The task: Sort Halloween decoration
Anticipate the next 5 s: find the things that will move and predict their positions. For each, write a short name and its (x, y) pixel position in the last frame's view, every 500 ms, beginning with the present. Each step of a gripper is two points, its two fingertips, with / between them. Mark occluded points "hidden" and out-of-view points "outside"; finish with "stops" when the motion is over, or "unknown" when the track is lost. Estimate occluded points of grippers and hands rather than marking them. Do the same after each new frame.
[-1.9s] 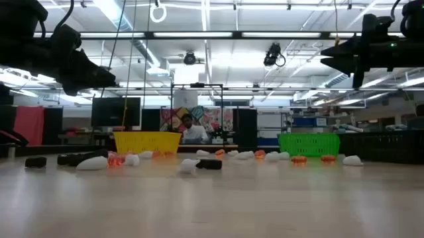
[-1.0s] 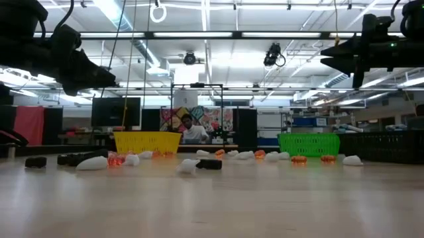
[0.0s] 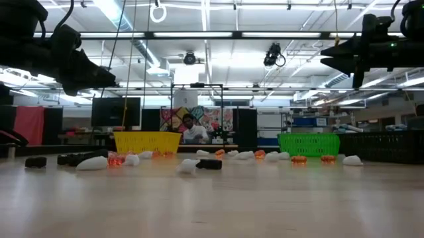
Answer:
robot's left gripper: (114, 83)/(114, 79) (114, 83)/(114, 79) (115, 75)/(116, 70) (116, 68)/(117, 62) (117, 56)/(117, 48) (117, 49)/(116, 41) (117, 57)/(116, 49) (127, 72)/(127, 66) (138, 63)/(136, 56) (140, 68)/(138, 60) (144, 61)/(141, 52)
robot's right gripper: (319, 54)/(320, 62) (320, 54)/(320, 61) (320, 54)/(320, 62) (320, 51)/(320, 59) (320, 48)/(319, 56) (321, 46)/(319, 55) (321, 38)/(319, 47) (292, 49)/(292, 56) (266, 54)/(267, 60) (247, 58)/(249, 63) (215, 89)/(218, 98)

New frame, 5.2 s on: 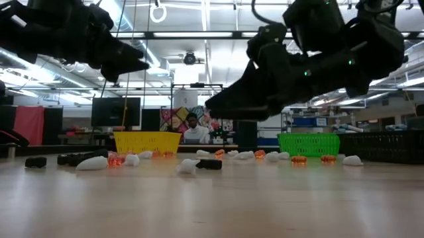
black toy figure: (209, 164) (209, 164) (209, 164) (226, 144) (248, 118) (293, 105) (350, 116) hidden hidden hidden hidden
robot's left gripper: (147, 67)/(143, 58) (150, 68)/(146, 59) (150, 67)/(146, 58) (150, 67)/(146, 59) (150, 67)/(146, 59) (150, 67)/(146, 59) (150, 67)/(146, 58) (150, 67)/(146, 58) (150, 68)/(146, 59) (150, 68)/(146, 59) (148, 74)/(144, 66)
robot's right gripper: (206, 108)/(210, 117) (192, 146)/(194, 147) (201, 169)/(201, 167) (205, 168)/(205, 167) (236, 120)/(236, 120) (292, 108)/(292, 108) (360, 124)/(363, 124) (386, 133)/(389, 132) (380, 141)/(384, 139) (379, 138)/(386, 134) (294, 98)/(300, 99)

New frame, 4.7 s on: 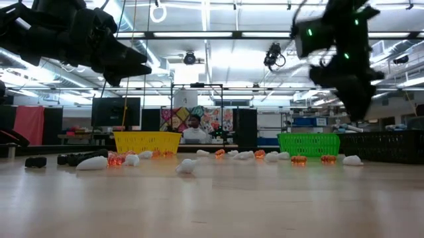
robot's right gripper: (351, 119)/(357, 117) (276, 97)/(281, 99) (290, 148)/(294, 146) (297, 161)/(300, 160) (300, 164)/(302, 163) (297, 156)/(298, 155) (288, 126)/(289, 123) (286, 122)/(287, 120) (293, 141)/(295, 139) (292, 129)/(297, 129) (282, 123)/(285, 123)

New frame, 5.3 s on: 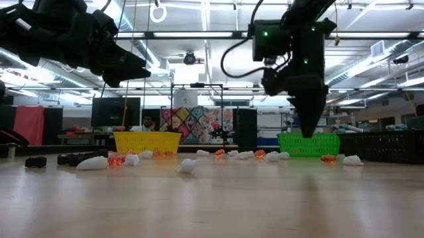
orange mini pumpkin: (328, 159) (328, 159) (328, 159) (325, 159) (272, 157) (219, 156) (197, 155) stops
robot's right gripper: (309, 138)/(312, 138) (330, 154)/(330, 153) (337, 167)/(337, 166) (332, 165)/(331, 164) (313, 155)/(314, 154) (293, 163)/(295, 159) (260, 149)/(267, 147) (261, 146)/(267, 145) (256, 151)/(259, 150) (261, 166)/(263, 165) (268, 159)/(269, 158)

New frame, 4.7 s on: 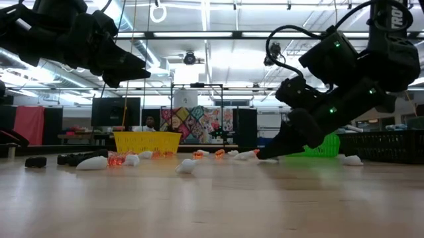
white ghost figure: (269, 157) (273, 149) (266, 118) (230, 111) (195, 104) hidden hidden hidden hidden hidden hidden
robot's left gripper: (148, 72)/(145, 64) (148, 72)/(145, 64) (148, 73)/(145, 64) (148, 72)/(145, 64) (142, 69)/(139, 61) (138, 83)/(137, 77) (140, 80)/(139, 73) (139, 84)/(137, 79) (137, 89)/(136, 84) (138, 86)/(137, 81) (139, 83)/(138, 78)
robot's right gripper: (264, 164)/(264, 163) (264, 151)/(265, 150) (252, 119)/(254, 120) (233, 97)/(235, 99) (182, 98)/(185, 100) (148, 116)/(151, 117) (151, 123)/(156, 125) (157, 96)/(162, 99) (177, 99)/(182, 100) (206, 104)/(211, 106) (211, 108)/(215, 110)

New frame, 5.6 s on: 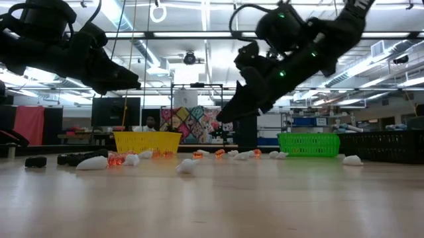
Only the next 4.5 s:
robot's left gripper: (139, 84)/(137, 78) (140, 78)/(139, 71) (141, 77)/(139, 71) (141, 77)/(139, 71) (141, 77)/(139, 70) (144, 70)/(143, 62) (142, 70)/(142, 63) (140, 76)/(140, 69) stops
robot's right gripper: (219, 121)/(224, 123) (229, 149)/(234, 148) (232, 165)/(236, 163) (225, 162)/(226, 162) (177, 134)/(179, 134) (149, 107)/(152, 108) (146, 120)/(150, 121) (150, 110)/(156, 111) (193, 127)/(199, 128) (207, 143)/(217, 142)

